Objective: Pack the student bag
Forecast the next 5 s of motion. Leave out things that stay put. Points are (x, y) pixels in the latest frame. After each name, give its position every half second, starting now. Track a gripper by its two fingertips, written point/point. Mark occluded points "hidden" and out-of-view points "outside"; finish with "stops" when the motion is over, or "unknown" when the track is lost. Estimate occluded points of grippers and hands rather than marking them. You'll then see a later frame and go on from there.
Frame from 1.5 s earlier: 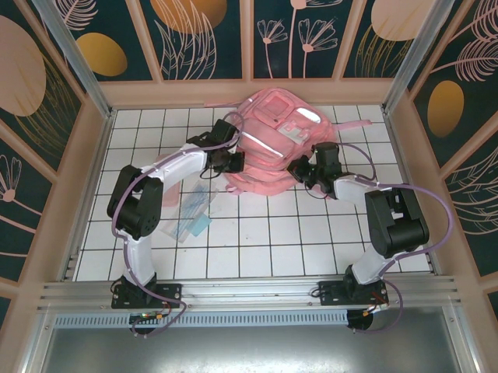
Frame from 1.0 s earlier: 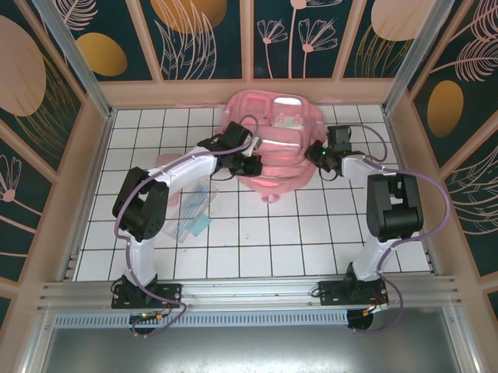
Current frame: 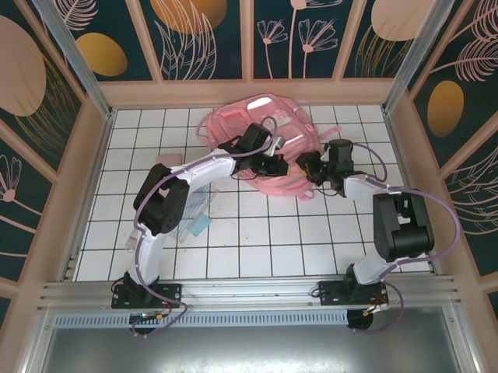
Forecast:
pink pencil case: (167, 180) (167, 180) (167, 180) (167, 180) (167, 180) (169, 178) (172, 180) (174, 179) (176, 178) (179, 176) (184, 176)
robot's left gripper: (288, 173)/(288, 173) (266, 181)/(267, 181) (233, 168)/(234, 168) (208, 161)/(223, 160) (164, 157)/(190, 153) (156, 169)/(181, 163) (160, 173)/(184, 166) (162, 176)/(187, 170) (162, 176)/(187, 170) (165, 169)/(188, 159) (173, 173)/(198, 168)
robot's right gripper: (296, 161)/(300, 167) (300, 162)/(301, 162) (303, 164)/(303, 164) (298, 158)/(303, 163) (285, 151)/(305, 162) (286, 150)/(306, 161) (285, 150)/(305, 161) (281, 149)/(301, 160) stops

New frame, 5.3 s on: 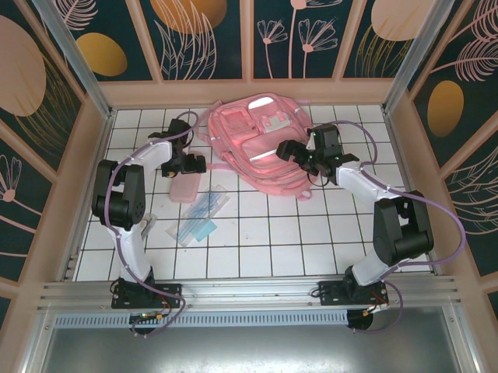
pink pencil case: (188, 177) (188, 177) (189, 170) (200, 146) (210, 142) (227, 142) (247, 141) (282, 141) (322, 141) (346, 141) (344, 147)
robot's left gripper: (175, 173)/(199, 171) (174, 176)/(199, 177) (180, 175)/(194, 175) (192, 144)/(205, 133) (207, 148)/(215, 133) (207, 156)/(216, 137) (202, 139)/(217, 122) (240, 132)/(265, 136) (267, 159)/(285, 174) (275, 168)/(276, 168) (268, 129)/(268, 129)
robot's right gripper: (280, 151)/(300, 162) (279, 152)/(299, 162) (277, 150)/(297, 160) (238, 155)/(255, 157) (222, 161)/(237, 160) (218, 156)/(223, 155) (244, 152)/(249, 152) (324, 137)/(329, 141) (349, 147)/(353, 152) stops

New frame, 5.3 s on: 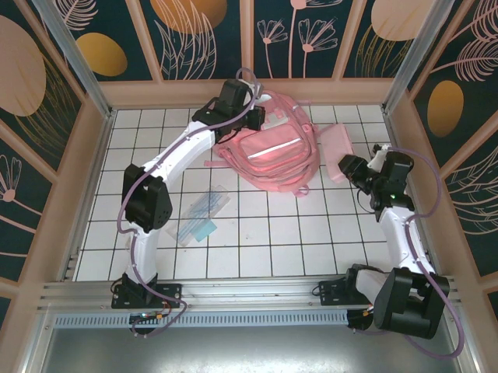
pink pencil case: (338, 153) (336, 152) (336, 152) (336, 152) (336, 152) (336, 152) (327, 149) (304, 144) (280, 139) (265, 137) (266, 141)
robot's left gripper: (262, 115)/(262, 115) (266, 153)/(280, 161) (267, 158)/(280, 168) (268, 147)/(282, 156) (267, 157)/(280, 168) (274, 160)/(275, 161) (270, 148)/(270, 149) (263, 119)/(264, 119) (266, 117)/(266, 117) stops
robot's right gripper: (340, 160)/(345, 164) (339, 159)/(343, 164) (339, 159)/(343, 164) (339, 159)/(343, 164) (339, 158)/(343, 163) (339, 159)/(343, 163) (339, 158)/(343, 163) (311, 159)/(315, 163) (269, 139)/(272, 144) (284, 139)/(293, 147) (284, 163)/(293, 167)

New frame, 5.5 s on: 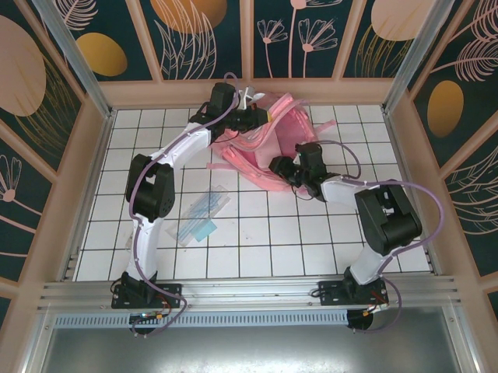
clear packet of blue pens: (199, 215) (199, 215) (199, 215) (199, 215) (199, 215) (199, 215) (200, 213) (207, 198) (224, 186) (237, 186) (240, 185)
robot's left gripper: (268, 118)/(269, 118) (268, 120)/(268, 120) (269, 116)/(270, 116) (242, 131)/(257, 127) (195, 188)/(214, 183) (190, 218)/(195, 217) (194, 216)/(197, 214) (193, 205)/(210, 197) (211, 173)/(229, 172) (231, 170)/(244, 172) (241, 179)/(245, 179)
robot's right gripper: (271, 165)/(278, 170) (274, 146)/(277, 148) (280, 142)/(285, 146) (275, 163)/(286, 167) (226, 186)/(239, 186) (219, 187)/(230, 185) (221, 192)/(226, 191) (229, 182)/(229, 182) (245, 160)/(245, 160) (258, 159)/(258, 159) (259, 155)/(259, 155)

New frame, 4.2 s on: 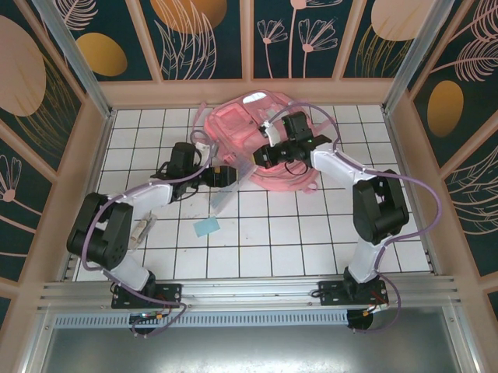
clear packet of blue pens: (232, 185) (239, 185) (240, 183) (241, 164) (242, 146) (244, 135) (268, 128) (319, 129) (347, 137) (347, 141) (344, 145)
robot's left gripper: (220, 171)/(236, 173) (235, 175)/(245, 177) (243, 179)/(243, 179) (238, 155)/(238, 155) (233, 129)/(233, 128) (241, 132)/(241, 131) (243, 139)/(246, 129) (265, 133)/(280, 132) (272, 157)/(287, 165) (267, 157)/(278, 165) (272, 148)/(273, 149)
robot's right gripper: (252, 159)/(252, 159) (259, 158)/(259, 158) (259, 155)/(259, 154) (258, 143)/(275, 143) (249, 156)/(261, 164) (252, 147)/(255, 149) (263, 144)/(263, 144) (330, 143)/(331, 144) (348, 151)/(348, 152) stops

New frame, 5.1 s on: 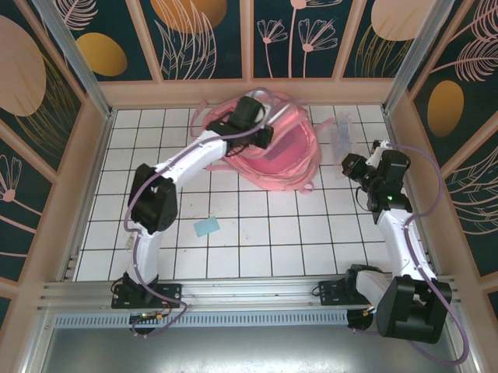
pink backpack: (265, 140) (265, 141) (267, 141) (268, 141) (270, 141) (271, 141) (275, 144) (279, 146) stops
clear packet of blue pens: (343, 145) (293, 156) (268, 136) hidden hidden hidden hidden hidden hidden hidden hidden
robot's left gripper: (268, 135)/(268, 135) (267, 125)/(268, 125) (271, 129)/(272, 129) (273, 127)/(273, 127) (260, 125)/(275, 121) (213, 143)/(227, 134) (225, 141)/(226, 140) (237, 151)/(237, 150) (240, 154)/(240, 154) (238, 156)/(238, 155) (236, 152)/(236, 151)
robot's right gripper: (346, 157)/(346, 157) (304, 168)/(305, 169) (277, 144)/(277, 145) (289, 136)/(297, 143) (307, 145)/(322, 149) (284, 148)/(309, 156) (271, 152)/(290, 159) (248, 169)/(257, 173) (248, 174)/(255, 179) (250, 179)/(250, 179) (259, 185)/(260, 185)

